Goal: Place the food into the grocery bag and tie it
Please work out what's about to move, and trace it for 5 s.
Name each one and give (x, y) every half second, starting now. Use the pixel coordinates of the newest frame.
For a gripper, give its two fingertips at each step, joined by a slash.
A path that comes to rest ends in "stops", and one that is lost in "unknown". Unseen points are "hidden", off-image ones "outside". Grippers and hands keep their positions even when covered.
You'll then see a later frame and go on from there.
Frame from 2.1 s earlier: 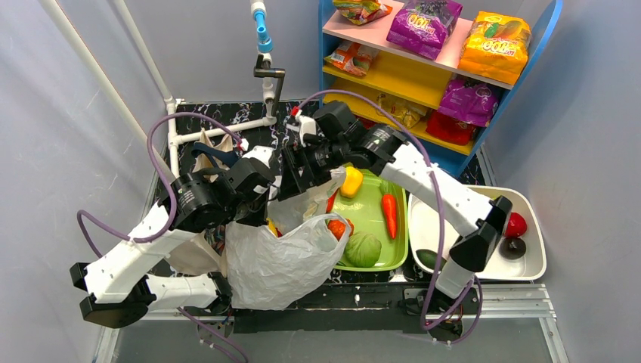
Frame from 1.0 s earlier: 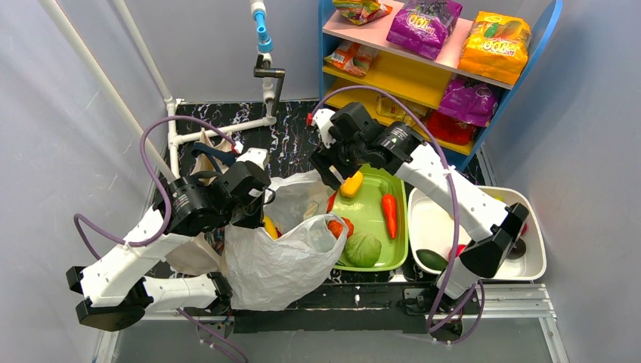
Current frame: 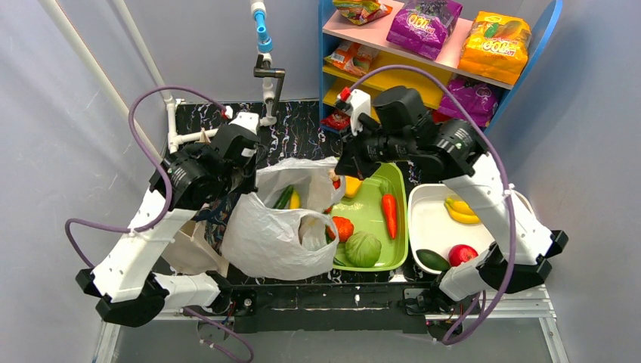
white plastic grocery bag: (283, 221) (286, 215) (287, 210) (289, 212) (292, 213) (293, 213) (292, 209) (290, 205) (279, 204) (265, 205) (254, 205)
robot's left gripper: (250, 178)/(250, 178) (238, 171)/(270, 174) (263, 204)/(293, 211) (301, 231)/(331, 236) (334, 255)/(365, 253) (340, 254)/(361, 249) (342, 254)/(343, 253) (300, 228)/(300, 228) (245, 215)/(245, 215) (224, 211)/(224, 211) (200, 198)/(200, 198)
robot's right gripper: (336, 169)/(336, 169) (330, 169)/(330, 169) (324, 161)/(324, 161) (329, 168)/(329, 168) (344, 171)/(344, 171) (346, 175)/(346, 175) (347, 174)/(347, 174) (337, 171)/(337, 171) (311, 169)/(311, 169) (280, 158)/(283, 159) (286, 163)/(296, 162)

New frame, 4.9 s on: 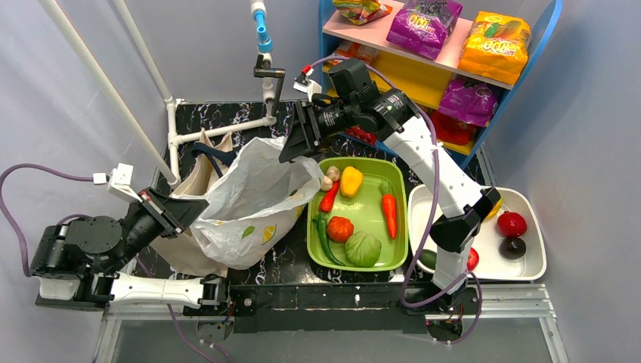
white plastic grocery bag: (254, 205) (252, 204) (254, 202) (258, 207) (259, 218) (258, 229) (258, 231) (265, 230) (271, 239) (281, 241) (279, 236)
green cucumber: (286, 201) hidden hidden (283, 212) hidden hidden hidden (270, 235) (276, 234) (280, 231) hidden
yellow banana: hidden hidden hidden (289, 224) hidden hidden hidden (276, 241) (282, 241) (289, 236) (295, 227)
robot's left gripper: (207, 201)/(207, 201) (194, 195)/(194, 195) (198, 195)/(198, 195) (246, 200)/(246, 200) (247, 211)/(247, 211) (251, 221)/(252, 221) (242, 224)/(251, 227) (218, 232)/(232, 237) (237, 244)/(239, 245) (249, 258)/(253, 262) (266, 271)/(279, 286)
robot's right gripper: (279, 159)/(288, 160) (292, 159)/(301, 157) (298, 151)/(298, 151) (287, 186)/(287, 186) (270, 211)/(270, 211) (254, 244)/(254, 244) (253, 248)/(253, 248) (255, 248)/(255, 248) (264, 234)/(264, 234) (285, 238)/(285, 238) (299, 227)/(299, 227)

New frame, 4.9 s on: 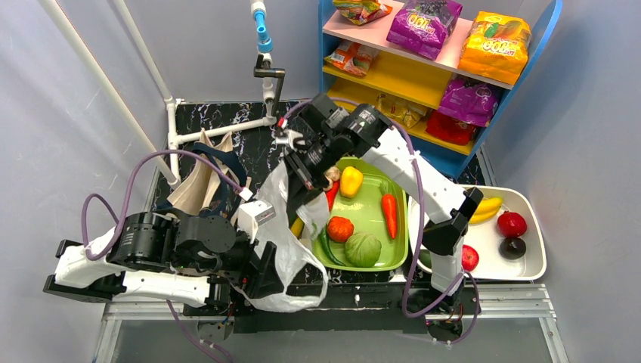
white plastic grocery bag: (279, 238) (278, 232) (279, 225) (279, 218) (274, 210) (271, 209) (266, 219) stops
yellow banana: (295, 229) (295, 222) hidden hidden (296, 216) (294, 221) hidden hidden hidden hidden hidden
robot's left gripper: (266, 268)/(283, 287) (266, 240)/(292, 257) (271, 241)/(298, 263) (281, 243)/(281, 243) (248, 198)/(248, 198) (245, 207)/(245, 207) (242, 212)/(245, 213) (230, 219)/(244, 224) (234, 239)/(241, 244) (257, 237)/(265, 243) (252, 224)/(262, 235)
robot's right gripper: (289, 214)/(289, 214) (295, 189)/(295, 189) (299, 178)/(299, 178) (300, 174)/(300, 174) (307, 188)/(307, 188) (286, 213)/(286, 213) (274, 240)/(274, 240) stops

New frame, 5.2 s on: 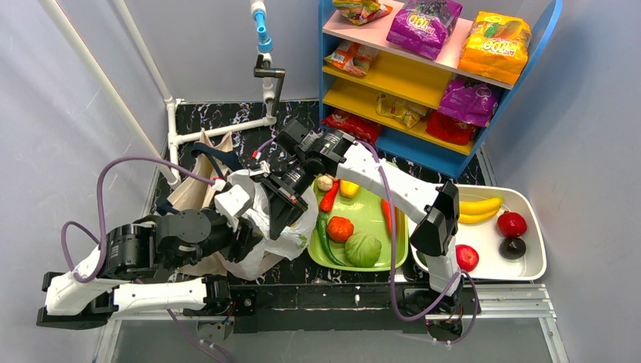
white plastic grocery bag: (264, 224) (265, 224) (266, 224) (266, 225) (266, 224) (266, 224) (266, 225) (263, 230) (261, 235) stops
robot's left gripper: (252, 224)/(262, 235) (254, 214)/(262, 228) (256, 203)/(266, 223) (265, 205)/(273, 220) (275, 214)/(275, 214) (272, 214)/(272, 214) (273, 216)/(273, 216) (269, 215)/(269, 215) (251, 204)/(251, 204) (239, 194)/(239, 194) (237, 185)/(237, 185)
robot's right gripper: (271, 239)/(271, 239) (272, 237)/(272, 237) (271, 236)/(271, 236) (271, 236)/(271, 236) (271, 233)/(273, 234) (286, 189)/(291, 191) (281, 209)/(284, 209) (267, 239)/(270, 237) (254, 241)/(256, 238) (238, 225)/(241, 220) (230, 216)/(234, 208)

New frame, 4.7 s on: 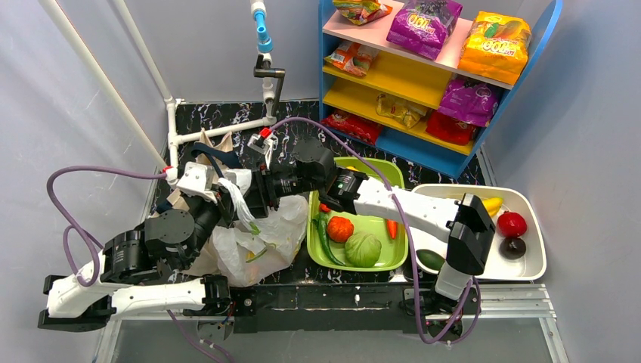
white plastic grocery bag: (256, 236) (255, 236) (254, 234) (252, 234) (252, 234) (255, 233) (260, 229) (268, 221) (272, 212) (276, 212) (281, 193)
robot's left gripper: (237, 185)/(237, 185) (231, 182)/(231, 182) (230, 179)/(230, 179) (218, 182)/(218, 182) (221, 189)/(221, 189) (234, 202)/(234, 202) (253, 215)/(253, 215) (268, 226)/(268, 226) (273, 244)/(273, 244) (275, 245)/(278, 247) (248, 212)/(274, 227)
robot's right gripper: (230, 216)/(234, 208) (228, 215)/(231, 206) (223, 215)/(227, 208) (210, 215)/(210, 215) (222, 216)/(222, 216) (242, 201)/(242, 201) (258, 179)/(258, 179) (269, 152)/(269, 152) (273, 165)/(273, 165) (286, 167)/(286, 167) (293, 135)/(293, 135)

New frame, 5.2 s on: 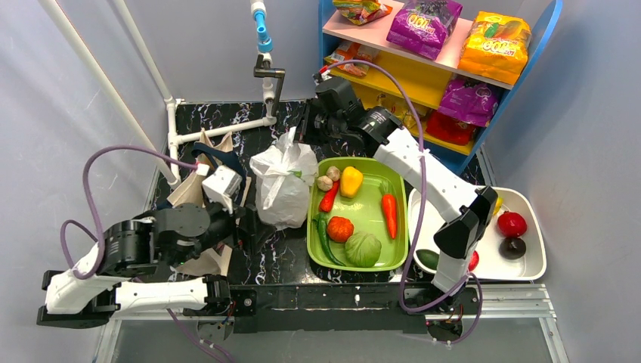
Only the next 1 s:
robot's left gripper: (249, 210)/(275, 226) (264, 206)/(276, 212) (271, 202)/(283, 206)

